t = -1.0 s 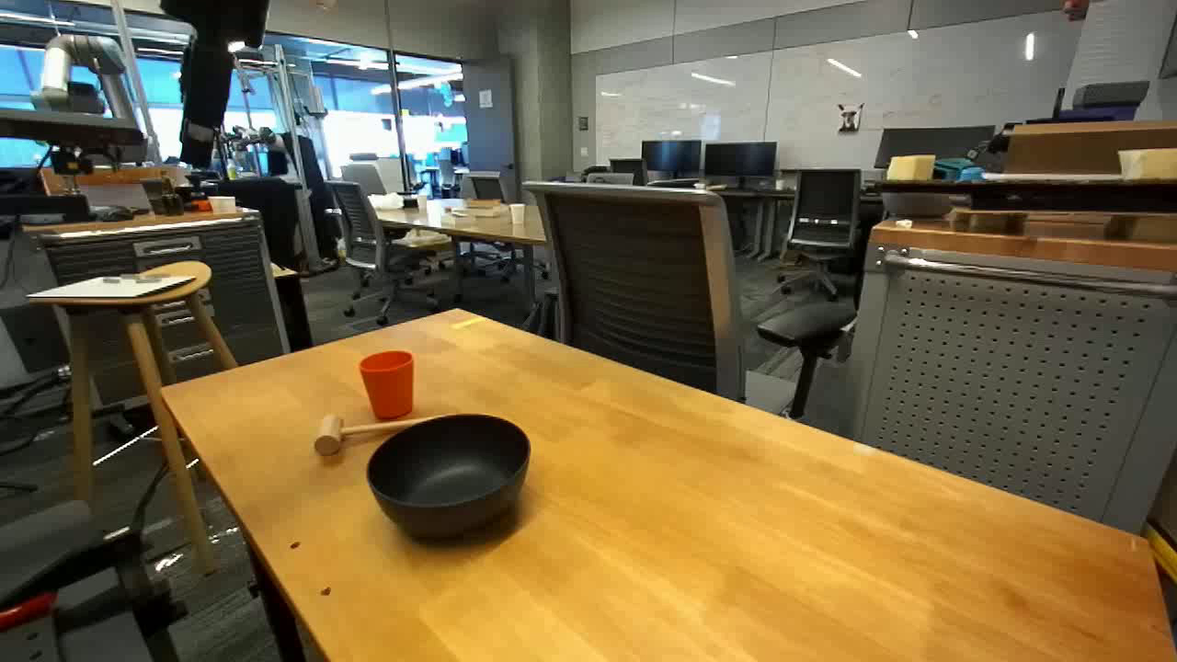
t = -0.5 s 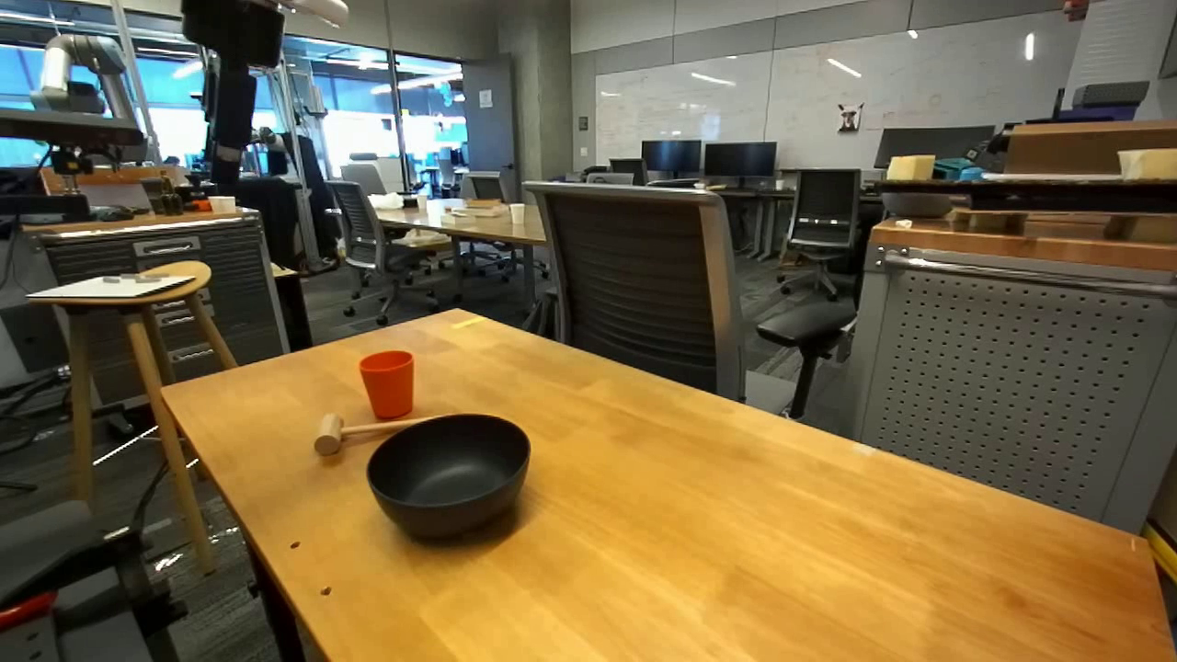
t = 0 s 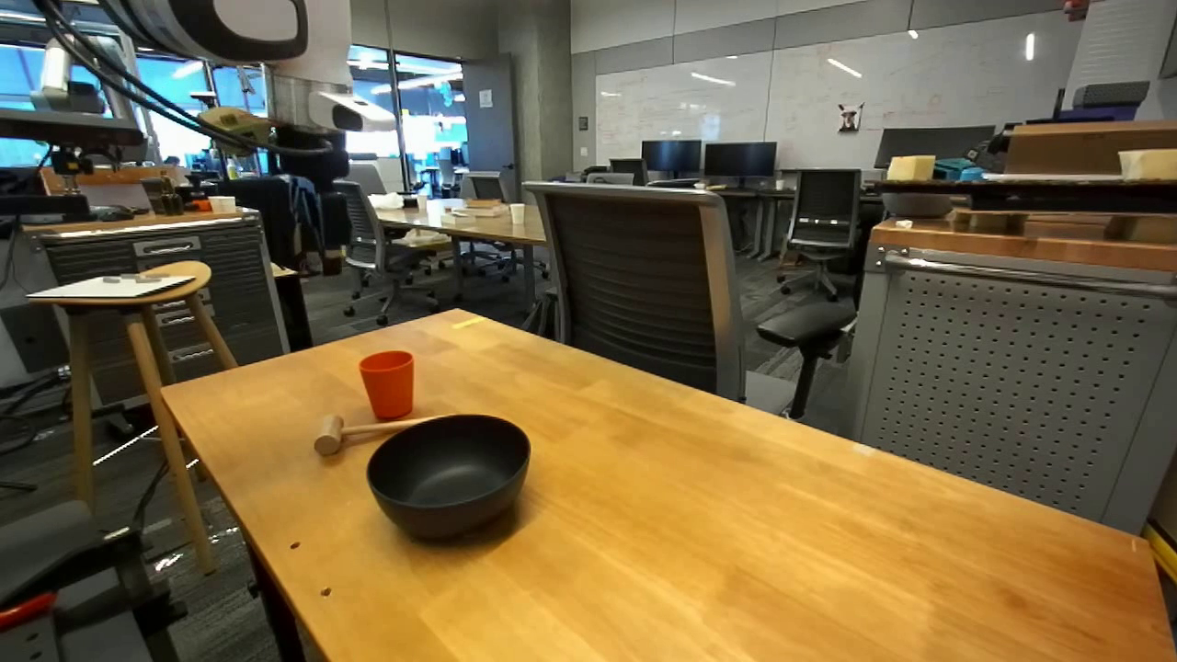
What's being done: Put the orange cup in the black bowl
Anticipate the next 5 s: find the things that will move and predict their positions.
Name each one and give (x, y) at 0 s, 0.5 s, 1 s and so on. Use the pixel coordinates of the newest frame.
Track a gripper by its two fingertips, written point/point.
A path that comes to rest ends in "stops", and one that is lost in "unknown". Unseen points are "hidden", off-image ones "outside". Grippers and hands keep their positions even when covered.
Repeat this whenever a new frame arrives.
orange cup: (388, 384) (388, 384) (388, 384) (390, 386) (395, 389) (407, 356) (408, 345) (398, 373) (416, 409) (433, 442) (438, 456)
gripper: (332, 273)/(312, 252) (359, 338)/(336, 319) (367, 373)/(340, 361) (398, 364)/(368, 357) (395, 379)/(378, 375) (390, 362)/(388, 361) (428, 279)/(427, 279) (407, 347)/(407, 347) (407, 412)/(408, 410) (432, 419)/(432, 412) (384, 354)/(374, 336)

